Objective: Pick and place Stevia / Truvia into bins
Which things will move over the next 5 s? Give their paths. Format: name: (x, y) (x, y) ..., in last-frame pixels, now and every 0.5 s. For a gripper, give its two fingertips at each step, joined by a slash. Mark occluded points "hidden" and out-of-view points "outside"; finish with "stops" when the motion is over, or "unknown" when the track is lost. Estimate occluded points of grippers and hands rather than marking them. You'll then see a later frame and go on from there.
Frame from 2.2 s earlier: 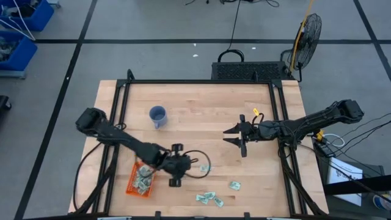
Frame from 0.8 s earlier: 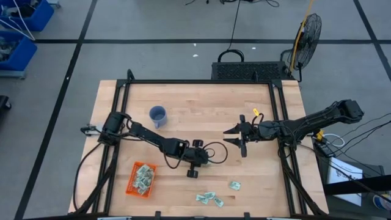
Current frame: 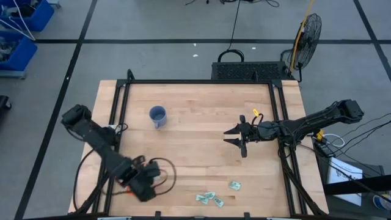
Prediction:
green-white sweetener packet: (235, 185) (235, 185) (235, 185) (235, 185) (235, 185) (235, 185) (235, 185) (233, 185) (219, 165) (205, 143) (201, 142)
robot's left gripper: (155, 179)/(155, 180) (139, 182)/(140, 184) (146, 173)/(148, 177) (165, 157)/(167, 162) (171, 148)/(173, 152) (173, 138)/(175, 143) (174, 136)/(175, 141) (174, 136)/(175, 141) (177, 137)/(179, 141) (192, 139)/(193, 144) (199, 138)/(201, 142)
robot's right gripper: (224, 139)/(224, 134) (224, 139)/(224, 134) (223, 138)/(224, 133) (224, 144)/(224, 138) (230, 167)/(227, 161) (229, 185)/(226, 179) (232, 190)/(230, 185) (230, 186)/(229, 184) (212, 160)/(212, 159) (201, 139)/(201, 139) (199, 139)/(200, 139)

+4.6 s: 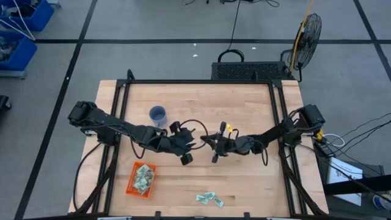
green-white sweetener packet: (203, 140) (201, 142) (201, 142) (202, 142) hidden (145, 177) (146, 176) hidden hidden (144, 175) (144, 175)
green-white sweetener packet: (218, 202) (218, 202) (218, 202) (218, 202) (218, 202) (218, 202) (218, 202) (218, 202) (218, 202) (218, 202) (208, 193)
robot's left gripper: (194, 139)/(196, 143) (201, 139)/(203, 144) (204, 141)/(204, 143) (203, 142)/(203, 142) (166, 154)/(166, 154) (138, 180)/(138, 181) (142, 175)/(143, 176) (156, 160)/(156, 161) (160, 151)/(160, 153) stops
robot's right gripper: (200, 137)/(201, 137) (199, 139)/(199, 139) (199, 139)/(199, 139) (199, 144)/(199, 140) (198, 145)/(199, 138) (198, 144)/(199, 137) (198, 144)/(199, 137) (213, 180)/(209, 174) (221, 195)/(217, 188) (218, 206)/(214, 200) (216, 202)/(214, 199)

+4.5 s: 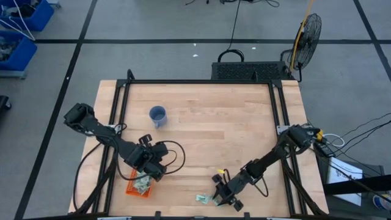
green-white sweetener packet: (218, 202) (208, 193) (199, 184) (189, 175) (159, 173) (147, 170) (144, 171) stops
robot's left gripper: (160, 152)/(160, 153) (162, 154)/(162, 155) (162, 153)/(163, 154) (160, 138)/(161, 139) (153, 110)/(154, 111) (153, 110)/(154, 111) (153, 112)/(154, 113) (153, 113)/(154, 114) (167, 138)/(168, 139) (187, 162)/(187, 163) (197, 178)/(195, 186)
robot's right gripper: (218, 206)/(214, 200) (216, 202)/(214, 199) (211, 193)/(211, 192) (188, 175)/(187, 174) (154, 176)/(153, 175) (148, 169)/(147, 166) (147, 177)/(145, 170) (176, 171)/(173, 165) (206, 146)/(206, 140) (223, 143)/(223, 137) (225, 140)/(225, 134)

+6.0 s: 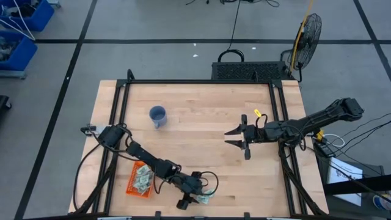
green-white sweetener packet: (202, 199) (192, 189) (185, 182) hidden hidden hidden (144, 180) (144, 180) (144, 180) hidden hidden
robot's left gripper: (199, 196)/(196, 204) (198, 198)/(198, 198) (175, 178)/(175, 179) (139, 172)/(139, 173) (150, 163)/(152, 167) (189, 175)/(189, 180) (204, 187)/(203, 192) (206, 188)/(203, 196) (207, 190)/(204, 196) (207, 189)/(207, 190) (178, 176)/(178, 176)

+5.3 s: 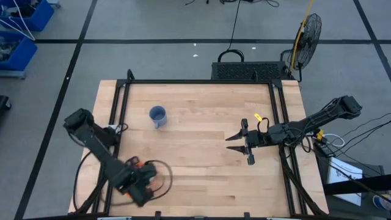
robot's left gripper: (150, 178)/(150, 178) (147, 174)/(147, 175) (150, 167)/(152, 171) (151, 139)/(152, 143) (136, 111)/(138, 116) (125, 103)/(128, 107) (138, 116)/(139, 121) (141, 128)/(141, 133) (143, 132)/(142, 137) (148, 134)/(148, 138) (151, 131)/(151, 135)
robot's right gripper: (227, 147)/(226, 140) (227, 145)/(226, 139) (227, 145)/(227, 139) (241, 140)/(240, 133) (243, 139)/(242, 132) (246, 137)/(245, 131) (248, 137)/(247, 131) (249, 136)/(247, 130) (248, 130)/(248, 124) stops

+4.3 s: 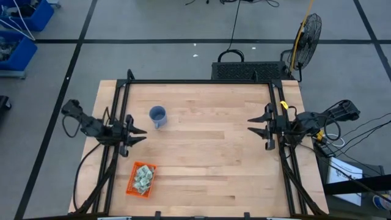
robot's right gripper: (248, 128)/(248, 121) (248, 128)/(248, 121) (247, 129)/(247, 123) (245, 132)/(245, 127) (240, 135)/(240, 130) (244, 134)/(244, 128) (244, 131)/(244, 126) (242, 129)/(242, 124) stops

